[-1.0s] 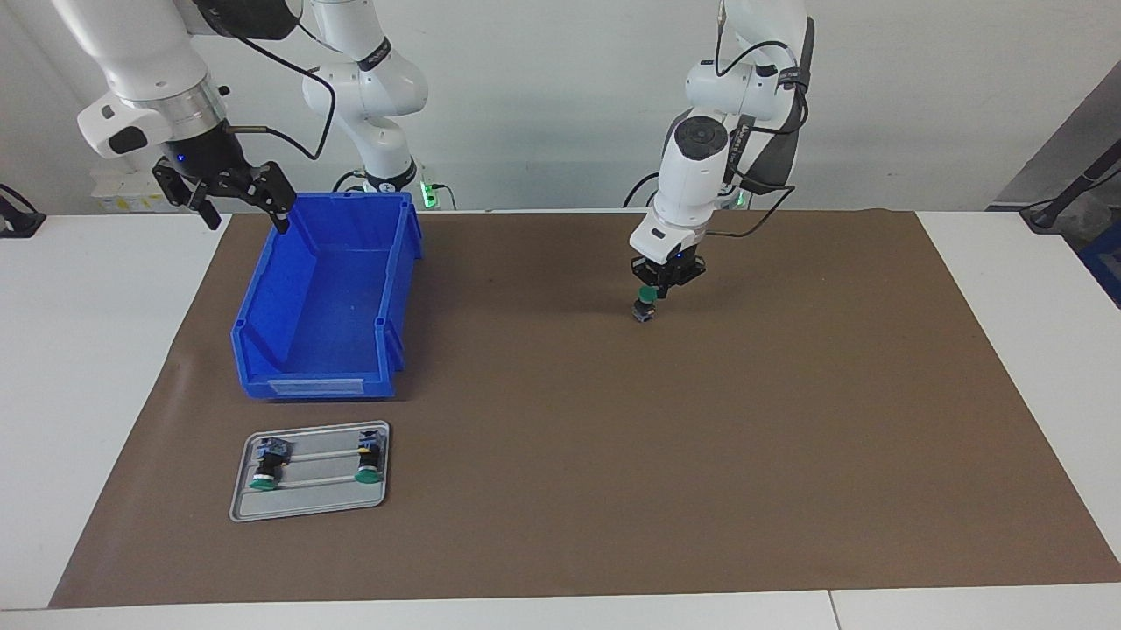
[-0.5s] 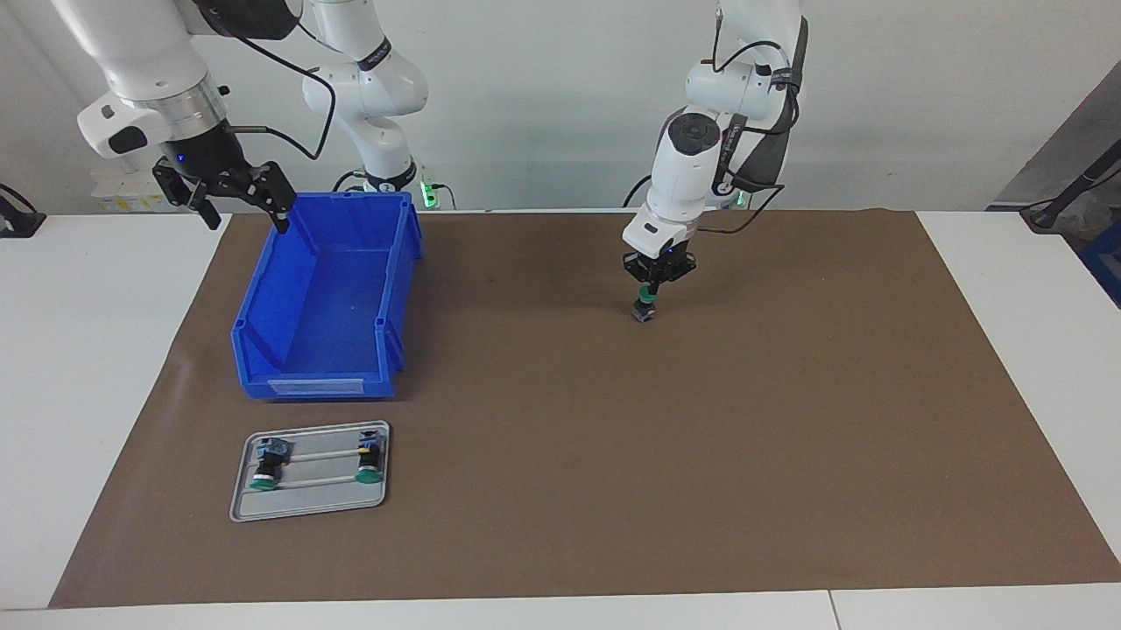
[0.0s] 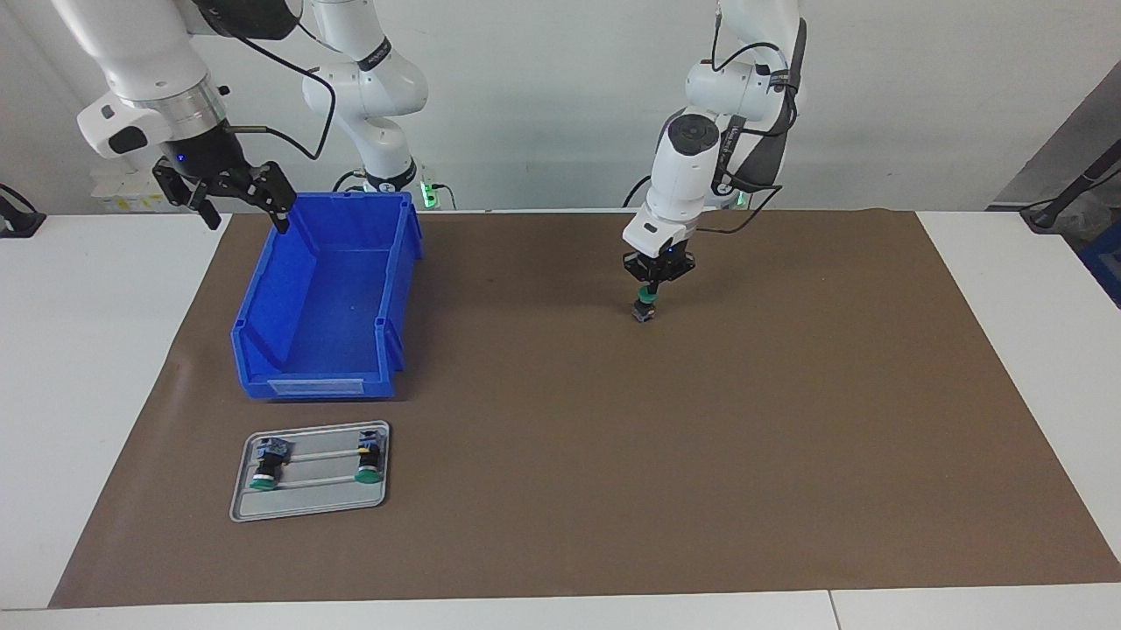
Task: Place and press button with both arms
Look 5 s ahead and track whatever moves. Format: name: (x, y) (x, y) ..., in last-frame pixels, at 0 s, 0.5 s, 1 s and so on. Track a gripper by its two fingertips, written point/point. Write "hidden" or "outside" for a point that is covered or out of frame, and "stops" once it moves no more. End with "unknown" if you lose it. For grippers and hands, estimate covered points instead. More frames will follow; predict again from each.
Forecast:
robot's left gripper: (650, 291)/(650, 291) (649, 294)/(649, 294) (648, 294)/(649, 294) (648, 295)/(649, 295) (649, 293)/(649, 293) (697, 279)/(697, 279) (834, 247)/(843, 247) (816, 227)/(871, 227) (826, 228)/(884, 227) stops
robot's right gripper: (218, 225)/(282, 229) (218, 225)/(282, 229) (218, 225)/(282, 229) (289, 224)/(350, 215) (347, 215)/(408, 200) (339, 217)/(401, 204) (469, 230)/(527, 222) (584, 273)/(636, 268) (612, 298)/(657, 292) (622, 298)/(664, 290) (630, 304)/(655, 299)

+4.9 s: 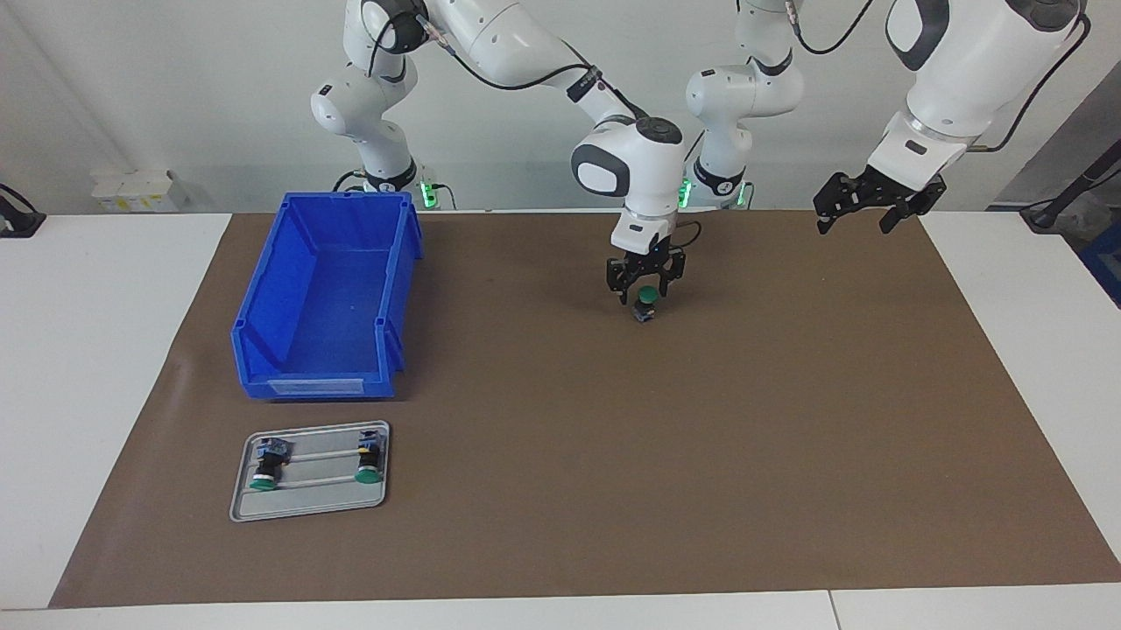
green-capped push button: (645, 304) (637, 306) (593, 311) (385, 329) (331, 333) stops
robot's right gripper: (627, 304)/(659, 298) (633, 305)/(651, 301) (522, 314)/(546, 315) (306, 329)/(333, 330) (313, 326)/(336, 325) (321, 334)/(343, 334) (289, 325)/(339, 325) (242, 285)/(302, 288) (175, 214)/(243, 221) (203, 223)/(269, 227) (218, 237)/(284, 240)

